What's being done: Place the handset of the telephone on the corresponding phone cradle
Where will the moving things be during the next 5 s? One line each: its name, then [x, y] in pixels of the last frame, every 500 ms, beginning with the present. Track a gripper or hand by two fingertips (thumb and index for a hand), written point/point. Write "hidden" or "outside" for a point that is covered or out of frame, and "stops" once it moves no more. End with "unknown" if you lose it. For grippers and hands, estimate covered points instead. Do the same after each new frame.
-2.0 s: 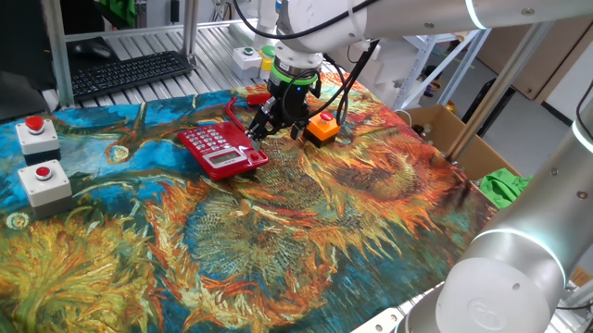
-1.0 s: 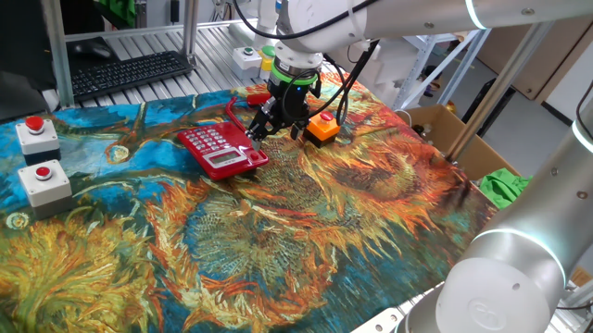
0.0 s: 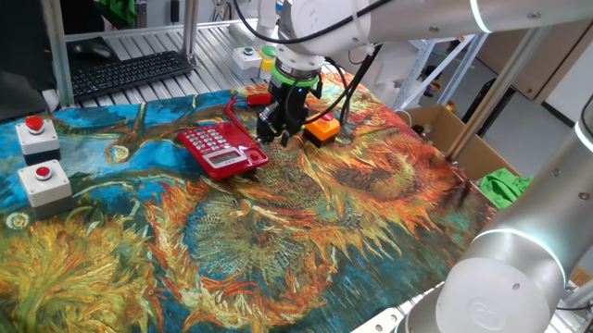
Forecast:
gripper: [264, 153]/[283, 146] [271, 151]/[275, 150] [274, 151]/[274, 151] [277, 149]/[277, 149] [282, 141]/[282, 141] [282, 133]/[282, 133] [281, 123]/[281, 123] [280, 115]/[280, 115] [278, 121]/[278, 121] [280, 126]/[280, 126] [280, 127]/[280, 127]

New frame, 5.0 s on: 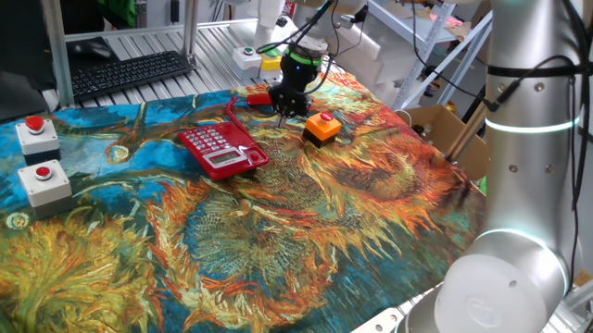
gripper: [280, 126]/[280, 126] [279, 127]/[279, 127] [279, 126]/[279, 126] [279, 125]/[279, 125] [272, 117]/[280, 122] [271, 108]/[280, 115] [274, 100]/[281, 108] stops

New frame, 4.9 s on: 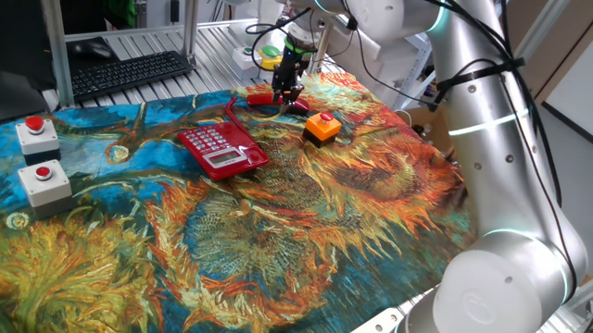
gripper: [275, 102]/[281, 109] [277, 103]/[283, 111] [274, 99]/[283, 110] [276, 99]/[284, 112] [278, 95]/[286, 107] [280, 92]/[287, 105] stops

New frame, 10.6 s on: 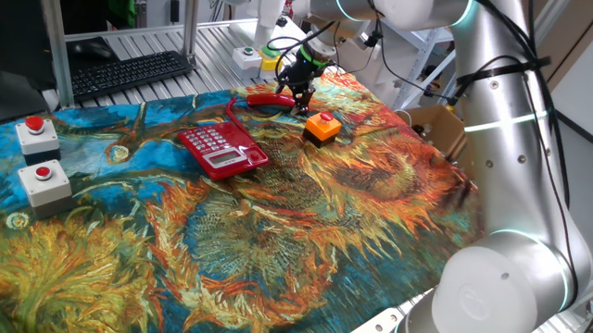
gripper: [278, 94]/[291, 112] [278, 94]/[290, 112] [283, 95]/[292, 110] [287, 96]/[295, 111] [289, 96]/[297, 111] [289, 96]/[296, 111] [285, 96]/[293, 112] [284, 96]/[292, 111] [285, 97]/[293, 111] [286, 95]/[295, 105] [293, 96]/[295, 97]

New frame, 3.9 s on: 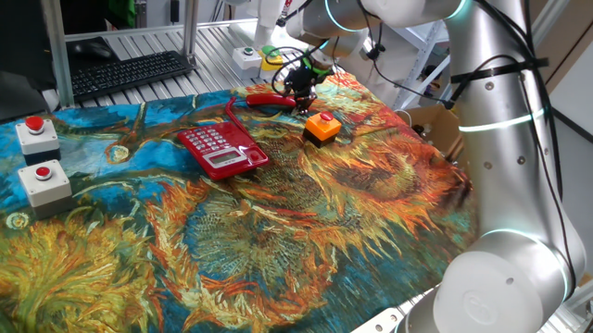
red telephone handset: [278, 103] [278, 103] [278, 103] [278, 103] [278, 102] [272, 109] [269, 117] stops
human hand: outside outside outside [233, 79]/[235, 90] [252, 92]/[253, 105] [247, 97]/[247, 110] [214, 61]/[221, 73] outside outside outside outside
gripper: [285, 97]/[293, 112] [286, 96]/[295, 107] [291, 95]/[295, 98] [294, 95]/[294, 95] [294, 95]/[294, 95] [294, 93]/[294, 93] [294, 93]/[294, 93] [293, 94]/[295, 94] [287, 91]/[293, 96] [281, 90]/[295, 102] [277, 85]/[297, 101]

